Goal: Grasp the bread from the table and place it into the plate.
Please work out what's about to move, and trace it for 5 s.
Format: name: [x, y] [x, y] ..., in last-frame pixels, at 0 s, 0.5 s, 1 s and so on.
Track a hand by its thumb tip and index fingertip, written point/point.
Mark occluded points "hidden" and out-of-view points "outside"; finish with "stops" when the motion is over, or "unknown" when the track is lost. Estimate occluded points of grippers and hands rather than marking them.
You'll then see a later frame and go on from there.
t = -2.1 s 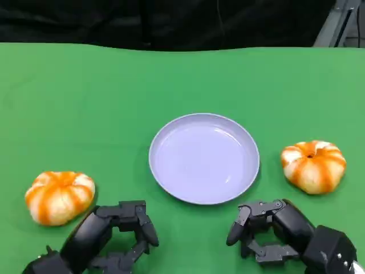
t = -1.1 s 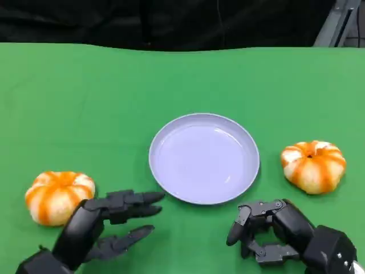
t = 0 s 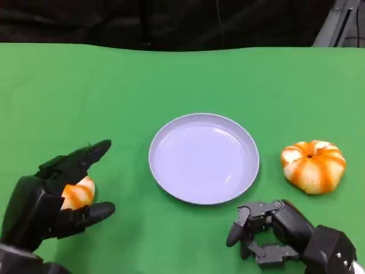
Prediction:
orange-striped bread bun: [60, 197] [60, 197] [60, 197] [60, 197] [60, 197] [60, 197] [55, 192] [56, 192] [55, 191] [56, 187] [56, 182]
left robot hand: [114, 208]/[110, 142] [102, 210]/[98, 149] [91, 212]/[85, 155] [79, 214]/[73, 162] [85, 216]/[80, 164] [89, 219]/[83, 170] [81, 215]/[74, 167] [76, 215]/[75, 168] [75, 212]/[75, 169] [74, 208]/[74, 169] [74, 202]/[72, 168]

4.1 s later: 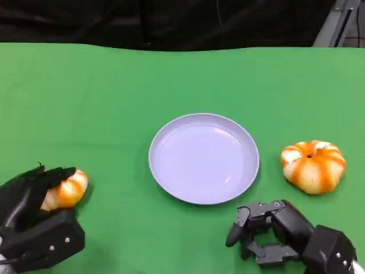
orange-striped bread bun: [55, 191] [56, 186] [56, 181] [63, 172] [85, 162] [108, 150] [131, 146] [153, 143] [170, 141] [185, 143] [199, 142]
left robot hand: [75, 212]/[75, 170] [74, 207]/[74, 169] [74, 201]/[72, 168] [79, 195]/[78, 164] [99, 188]/[100, 158] [120, 179]/[124, 150] [142, 174]/[146, 146] [162, 171]/[167, 142] [176, 168]/[183, 139] [189, 168]/[198, 140] [200, 166]/[213, 138]
right robot hand: [245, 242]/[228, 245] [245, 242]/[228, 245] [245, 242]/[228, 245] [245, 242]/[228, 245] [245, 241]/[227, 244] [245, 239]/[226, 240] [244, 238]/[226, 241] [243, 238]/[226, 240] [242, 238]/[224, 240] [238, 239]/[220, 242] [236, 240]/[218, 243]

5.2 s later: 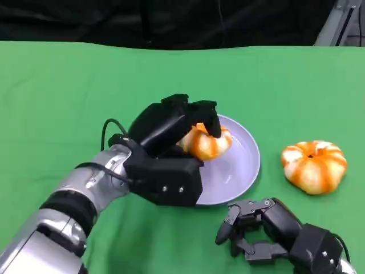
orange-striped bread bun: [204, 140] [203, 147] [202, 153] [206, 155] [210, 168] [211, 175] stops
left robot hand: [204, 164]/[218, 136] [205, 167]/[219, 143] [205, 170]/[221, 148] [209, 169]/[226, 139] [215, 166]/[228, 130] [215, 149]/[224, 110] [203, 124]/[211, 81] [186, 108]/[193, 63] [164, 126]/[169, 83] [145, 155]/[153, 114] [131, 183]/[140, 143]

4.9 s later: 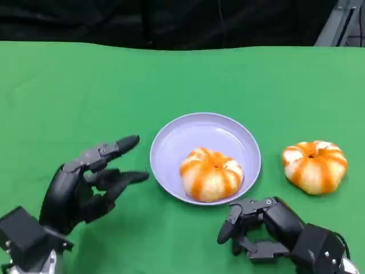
left robot hand: [131, 178]/[139, 138] [134, 204]/[146, 164] [143, 223]/[155, 183] [157, 229]/[166, 192] [161, 231]/[171, 198] [159, 232]/[170, 202] [157, 232]/[169, 205] [145, 232]/[165, 227] [142, 234]/[160, 235] [145, 236]/[160, 237] [148, 237]/[163, 239]

